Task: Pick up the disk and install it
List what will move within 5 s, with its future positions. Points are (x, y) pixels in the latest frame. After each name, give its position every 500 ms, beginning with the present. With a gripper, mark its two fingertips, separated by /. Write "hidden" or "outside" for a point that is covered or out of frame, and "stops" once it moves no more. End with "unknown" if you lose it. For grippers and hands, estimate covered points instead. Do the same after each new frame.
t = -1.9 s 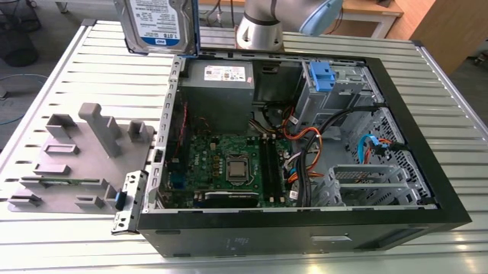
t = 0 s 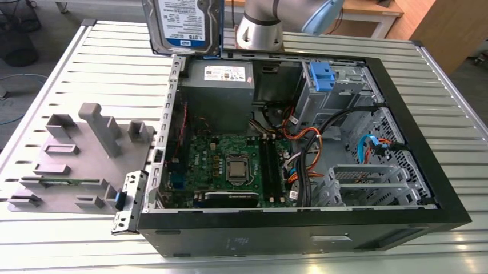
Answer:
hard disk in blue caddy: (182, 7) (189, 7) (196, 8) (201, 8) (206, 8) (211, 8) (216, 9) (220, 9) (225, 9) (231, 10) (239, 10)

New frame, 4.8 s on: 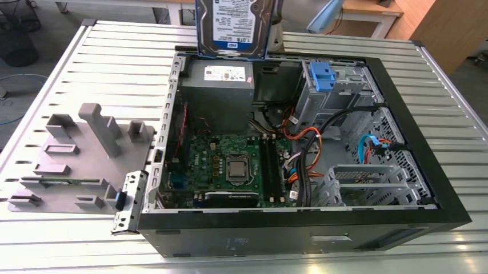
hard disk in blue caddy: (236, 10) (243, 10) (251, 10) (259, 10) (267, 11) (274, 11) (278, 11) (282, 11) (287, 11) stops

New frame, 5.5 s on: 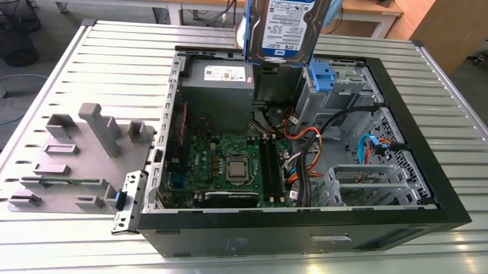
hard disk in blue caddy: (289, 14) (290, 17) (290, 19) (292, 22) (293, 25) (294, 28) (295, 31) (296, 35) (297, 40) (299, 44) (300, 49)
gripper: outside outside outside outside outside outside/(305, 2) outside/(307, 6) outside/(309, 12) (308, 4)/(311, 16) (310, 9)/(313, 21) (311, 13)/(315, 26)

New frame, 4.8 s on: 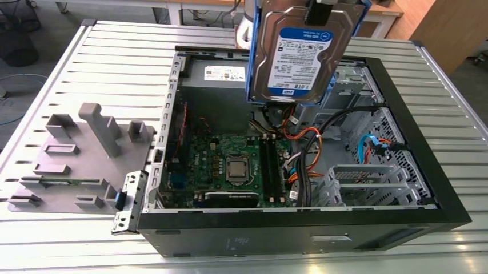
hard disk in blue caddy: (300, 47) (301, 52) (303, 57) (306, 62) (308, 68) (310, 75) (313, 82) (315, 89) (317, 95) (318, 96) (316, 99)
gripper: (311, 12)/(314, 25) (312, 15)/(316, 29) (314, 20)/(318, 34) (316, 25)/(320, 40) (319, 31)/(323, 46) (322, 38)/(326, 54) (325, 45)/(330, 62) (327, 52)/(333, 70) (329, 56)/(335, 75) stops

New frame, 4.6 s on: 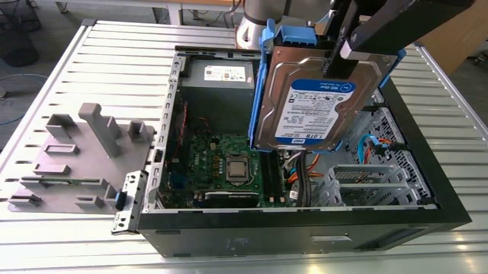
hard disk in blue caddy: (318, 96) (316, 100) (313, 105) (310, 111) (307, 117) (306, 119) (307, 120) (311, 121) (315, 121) (324, 121) (335, 122)
gripper: (330, 57)/(335, 75) (329, 59)/(334, 77) (326, 66)/(331, 85) (323, 74)/(328, 92) (320, 80)/(325, 99) (318, 84)/(323, 103) (318, 85)/(323, 103) (320, 85)/(324, 103) (327, 85)/(332, 103) (337, 85)/(342, 103) (349, 85)/(355, 103)

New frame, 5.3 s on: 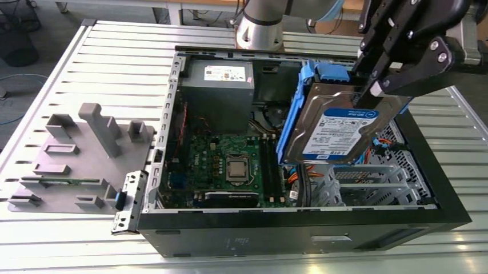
hard disk in blue caddy: (342, 122) (355, 122) (364, 123) (368, 125) (370, 129) (373, 131) (381, 133) (393, 134) (405, 135) (413, 136) (418, 138)
gripper: (357, 86)/(363, 103) (371, 86)/(379, 104) (383, 86)/(390, 104) (384, 88)/(392, 106) (386, 92)/(394, 110) (388, 95)/(396, 114) (398, 96)/(407, 115) (411, 97)/(420, 115) (423, 97)/(433, 116) (434, 98)/(444, 117) (437, 101)/(448, 119)

